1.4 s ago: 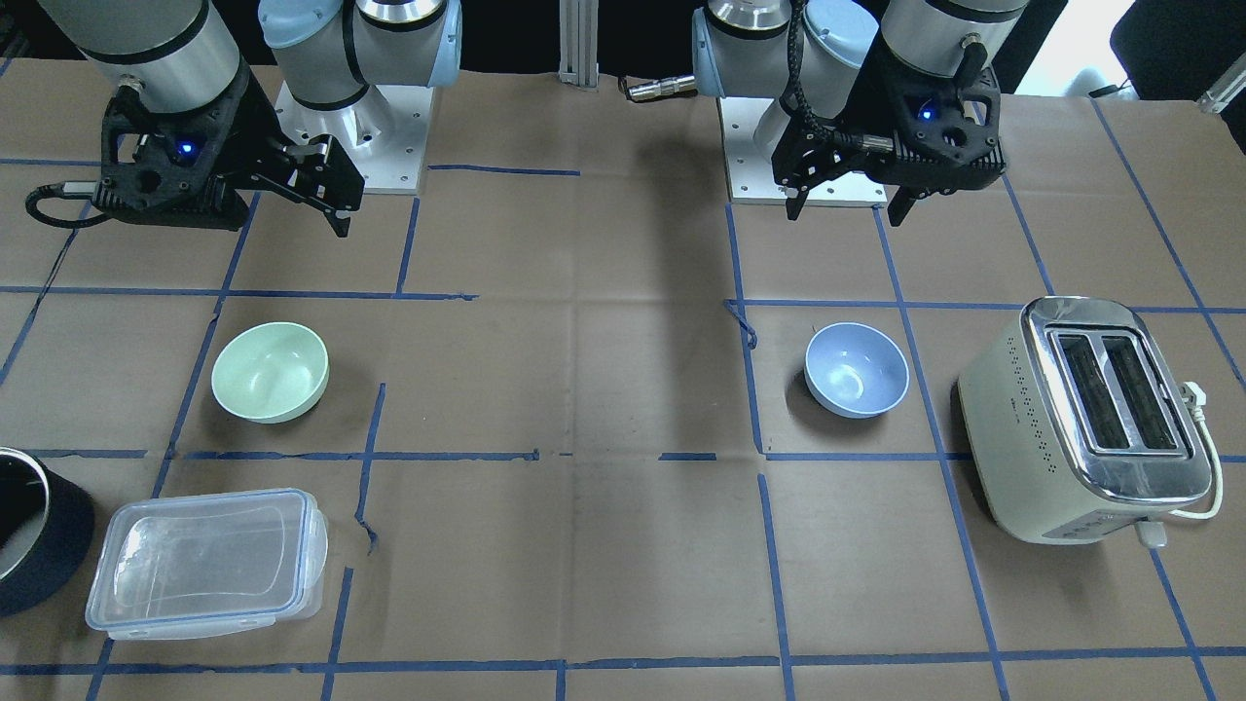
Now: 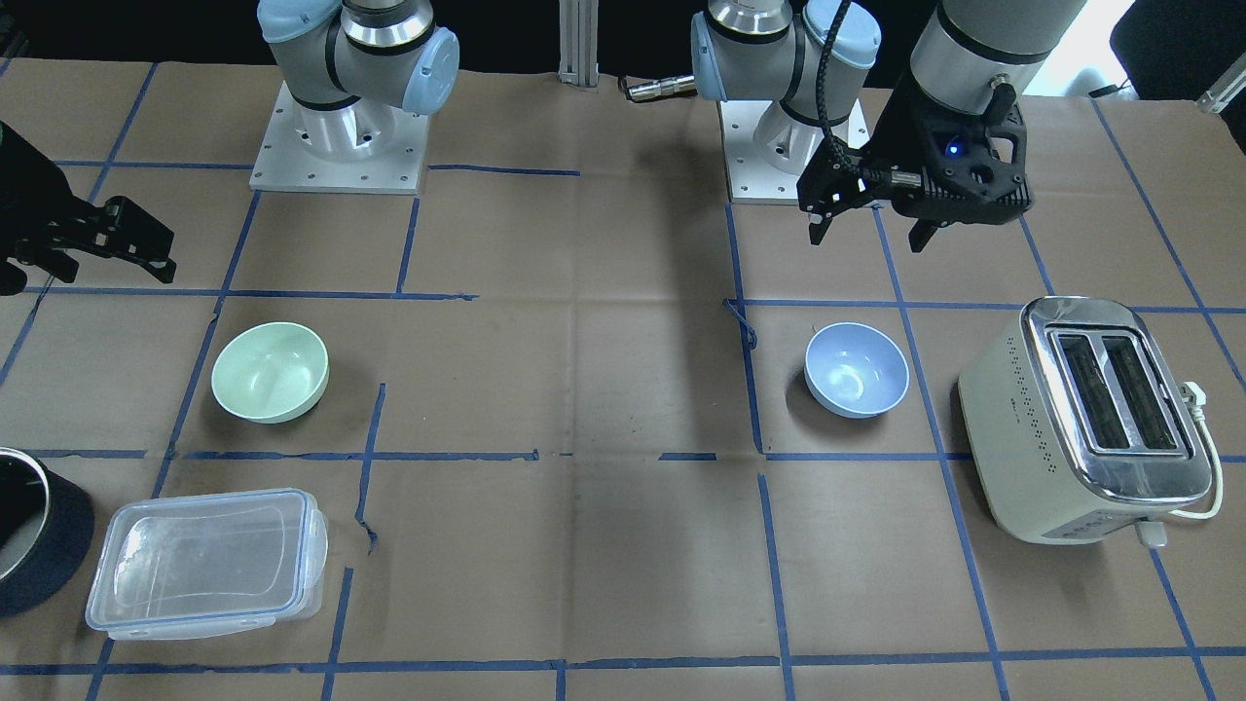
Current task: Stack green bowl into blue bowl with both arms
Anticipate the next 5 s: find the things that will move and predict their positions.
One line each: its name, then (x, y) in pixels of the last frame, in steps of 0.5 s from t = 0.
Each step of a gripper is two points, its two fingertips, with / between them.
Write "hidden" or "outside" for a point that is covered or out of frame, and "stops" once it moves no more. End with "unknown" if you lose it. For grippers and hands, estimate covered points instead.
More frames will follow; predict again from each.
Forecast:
green bowl: (271, 372) (271, 372) (271, 372) (271, 371) (271, 370) (243, 352) (212, 331) (198, 310) (193, 298) (198, 299) (280, 313)
blue bowl: (857, 370) (857, 370) (857, 370) (857, 370) (857, 370) (803, 386) (742, 405) (645, 422) (586, 433) stops
robot's left gripper: (904, 247)/(813, 240) (882, 299)/(803, 295) (846, 345)/(780, 341) (830, 362)/(771, 358) (814, 369)/(786, 367) (800, 373)/(798, 373) (705, 389)/(701, 388) (563, 401)/(560, 400) (537, 411)/(533, 410) (554, 413)/(535, 406) (648, 357)/(570, 337)
robot's right gripper: (174, 276)/(83, 275) (204, 317)/(125, 316) (245, 358)/(174, 358) (248, 369)/(199, 368) (226, 371)/(223, 371) (200, 369)/(197, 369) (156, 339)/(152, 339) (135, 302)/(131, 302) (135, 299)/(131, 299) (138, 300)/(134, 300) (147, 302)/(143, 302)

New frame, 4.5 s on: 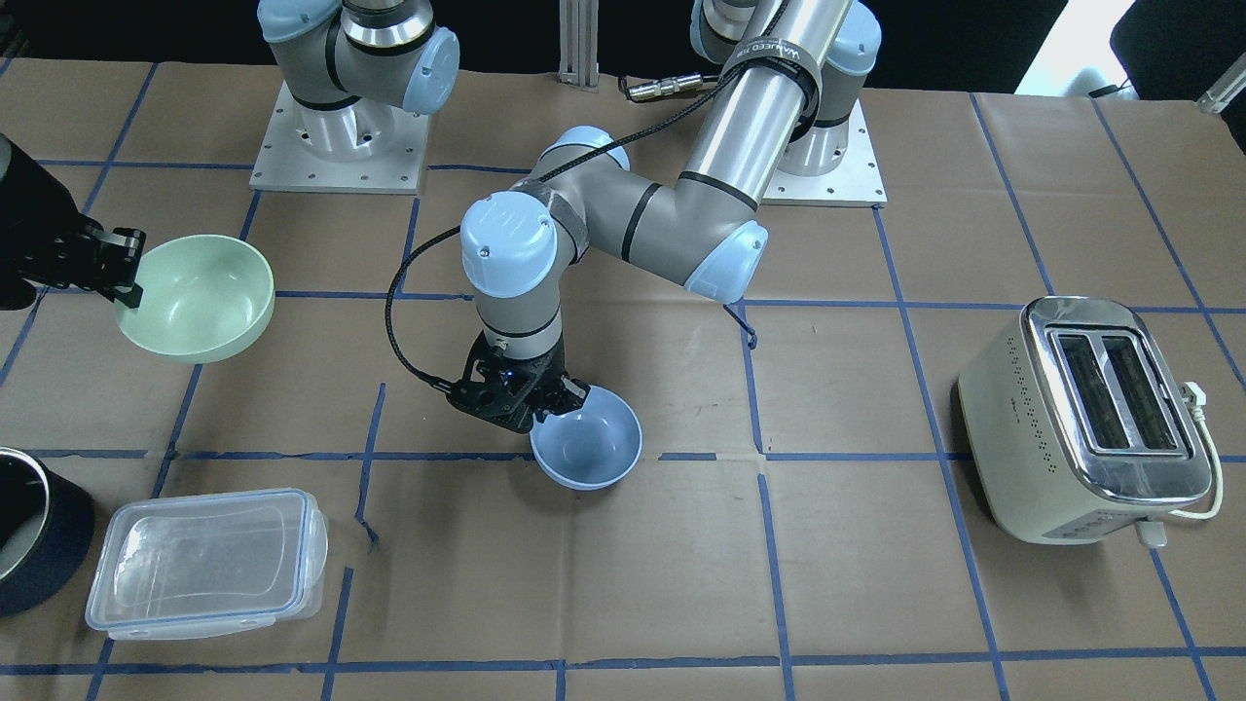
green bowl: (193, 298) (275, 312) (356, 327) (438, 341) (508, 384) (566, 422) (571, 427) stops
robot's left gripper: (551, 414)/(536, 408) (639, 362)/(562, 342) (763, 285)/(673, 271) (842, 269)/(750, 260) (854, 262)/(762, 250) (861, 253)/(767, 242) (868, 246)/(775, 240) stops
robot's right gripper: (137, 300)/(134, 300) (146, 301)/(142, 301) (224, 312)/(220, 312) (368, 332)/(365, 332) (484, 370)/(481, 369) (511, 412)/(508, 412) (528, 415)/(525, 415) (538, 416)/(523, 413) (536, 409)/(463, 398) (413, 298)/(322, 287) (360, 227)/(267, 214)

